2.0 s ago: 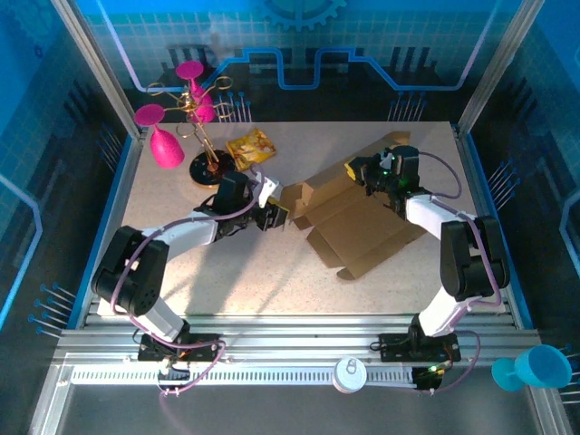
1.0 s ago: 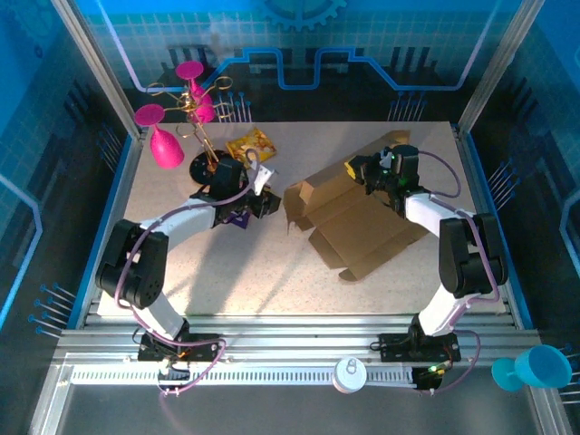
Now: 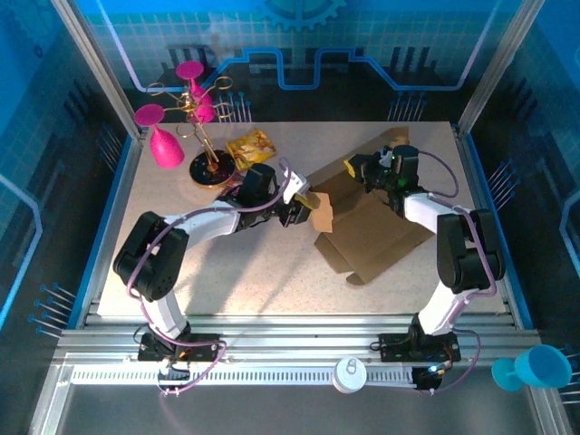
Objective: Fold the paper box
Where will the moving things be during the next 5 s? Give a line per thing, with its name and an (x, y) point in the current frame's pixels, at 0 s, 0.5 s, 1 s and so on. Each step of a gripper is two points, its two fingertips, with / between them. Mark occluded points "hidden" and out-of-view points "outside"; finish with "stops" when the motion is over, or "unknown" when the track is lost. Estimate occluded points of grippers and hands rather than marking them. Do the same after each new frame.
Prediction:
brown cardboard box: (369, 208) (367, 206) (365, 204) (363, 203) (361, 201) (359, 196) (355, 195) (353, 196) stops
robot's left gripper: (309, 206)/(313, 211) (309, 204)/(316, 211) (310, 201)/(321, 210) (311, 196)/(324, 202) (306, 188)/(321, 192) (303, 183)/(310, 184) (297, 181)/(308, 182) (297, 177)/(298, 177) stops

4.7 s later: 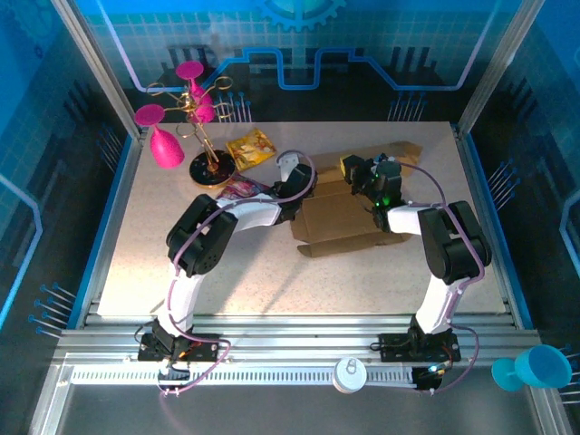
robot's left gripper: (294, 179)/(295, 178) (290, 177)/(291, 177) (284, 166)/(285, 165) (283, 165)/(285, 165) (282, 168)/(283, 168) (283, 165)/(285, 165) (286, 166)/(287, 165) (286, 166)/(287, 166) (286, 161)/(287, 161) stops
robot's right gripper: (342, 159)/(342, 160) (348, 153)/(349, 165) (406, 133)/(411, 153) (421, 125)/(430, 144) (404, 122)/(413, 136) (397, 123)/(406, 137) (393, 128)/(395, 133) (401, 123)/(407, 138) (413, 175)/(423, 189) (407, 180)/(415, 190) (396, 167)/(405, 174)

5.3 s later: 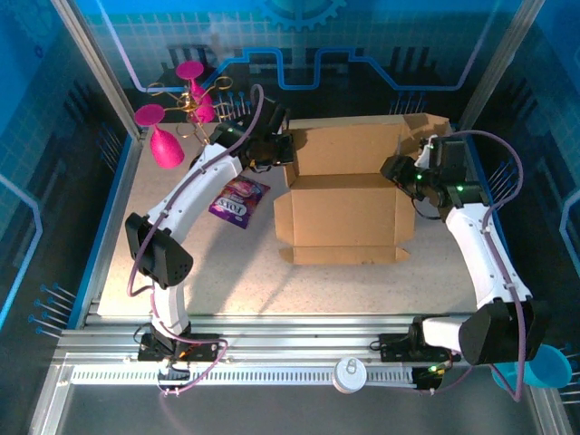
brown cardboard box: (353, 185) (348, 183) (344, 181) (339, 179) (337, 183) (334, 184) (329, 187) (327, 188) (331, 183) stops
robot's left gripper: (286, 157)/(288, 157) (283, 156)/(284, 156) (280, 155)/(282, 154) (271, 152)/(272, 152) (273, 154)/(274, 154) (272, 154)/(273, 154) (271, 153)/(272, 153) (270, 157)/(271, 156) (270, 154)/(272, 154) (273, 151)/(274, 151) (272, 149)/(273, 148)
robot's right gripper: (384, 168)/(395, 177) (378, 172)/(387, 178) (416, 135)/(428, 144) (427, 132)/(440, 138) (414, 144)/(423, 144) (408, 147)/(408, 147) (394, 159)/(395, 159) (372, 157)/(373, 157) (366, 143)/(382, 141) (421, 108)/(429, 109) (426, 115)/(427, 117)

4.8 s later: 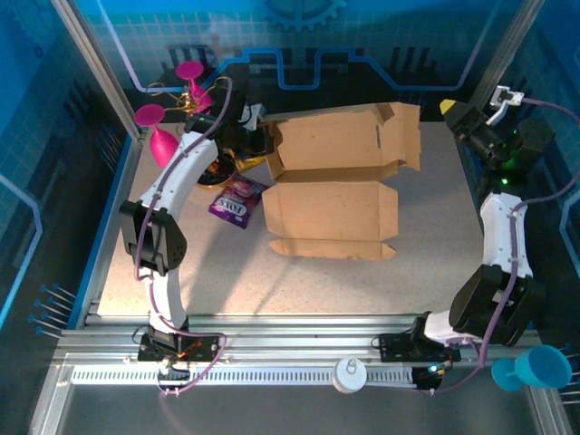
brown cardboard box: (334, 179) (332, 180) (329, 180) (328, 180) (329, 179) (332, 177) (337, 177) (337, 180) (336, 187) (340, 193) (344, 200)
robot's left gripper: (272, 150)/(273, 150) (272, 148)/(273, 148) (272, 149)/(273, 149) (272, 150)/(273, 150) (273, 151)/(274, 151) (273, 151)/(274, 151) (276, 156)/(277, 156) (278, 158)/(279, 158) (273, 159)/(275, 159) (275, 164)/(282, 162) (275, 168)/(291, 164)
robot's right gripper: (443, 104)/(445, 106) (406, 118)/(406, 120) (386, 136)/(388, 136) (376, 141)/(385, 139) (368, 139)/(382, 135) (373, 134)/(381, 131) (385, 130)/(386, 130) (389, 133)/(390, 132) (383, 139)/(384, 139) (382, 153)/(383, 153) (387, 156)/(389, 156)

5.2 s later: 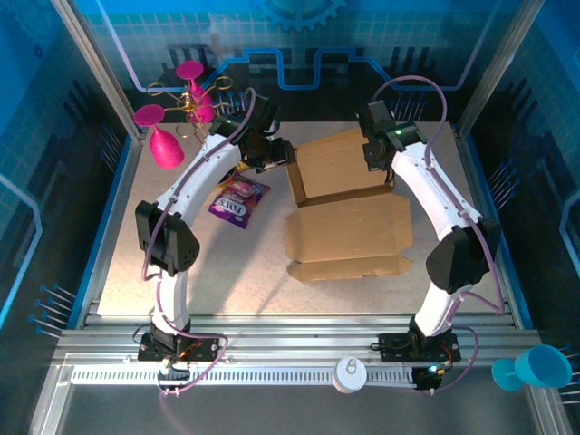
brown cardboard box: (345, 202) (346, 204) (355, 205) (352, 207) (352, 207) (352, 207) (347, 208) (336, 208) (329, 208) (323, 207) (320, 203)
robot's left gripper: (274, 167)/(290, 162) (267, 164)/(282, 159) (284, 222)/(301, 212) (299, 257)/(310, 237) (302, 264)/(312, 242) (303, 249)/(307, 239) (303, 210)/(304, 210) (284, 195)/(284, 195) (276, 176)/(276, 176) (295, 159)/(295, 159) (307, 150)/(308, 151)
robot's right gripper: (389, 157)/(390, 157) (394, 161)/(395, 161) (416, 181)/(417, 182) (411, 192)/(412, 193) (410, 199)/(411, 199) (407, 201)/(408, 201) (389, 219)/(397, 224) (367, 209)/(386, 228) (362, 182)/(377, 192) (354, 159)/(370, 150) (358, 165)/(374, 151)

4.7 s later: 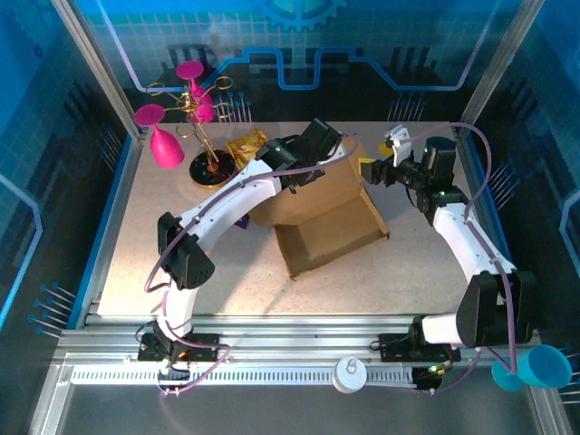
brown cardboard box: (320, 207) (320, 201) (319, 196) (319, 194) (318, 193) (319, 193) (322, 192) (327, 192) (335, 193) (340, 194) (343, 191)
robot's left gripper: (303, 157)/(304, 157) (311, 150)/(311, 151) (312, 154)/(312, 154) (310, 153)/(310, 154) (311, 154)/(311, 154) (296, 135)/(313, 154) (232, 167)/(250, 168) (249, 167)/(266, 170) (268, 166)/(283, 170) (282, 159)/(295, 162) (295, 163)/(298, 163)
robot's right gripper: (360, 160)/(377, 148) (359, 163)/(375, 149) (361, 155)/(372, 145) (359, 153)/(363, 148) (357, 153)/(361, 149) (364, 157)/(364, 157) (371, 161)/(371, 161) (375, 164)/(375, 163) (388, 168)/(389, 168) (391, 170)/(391, 170) (393, 165)/(393, 164)

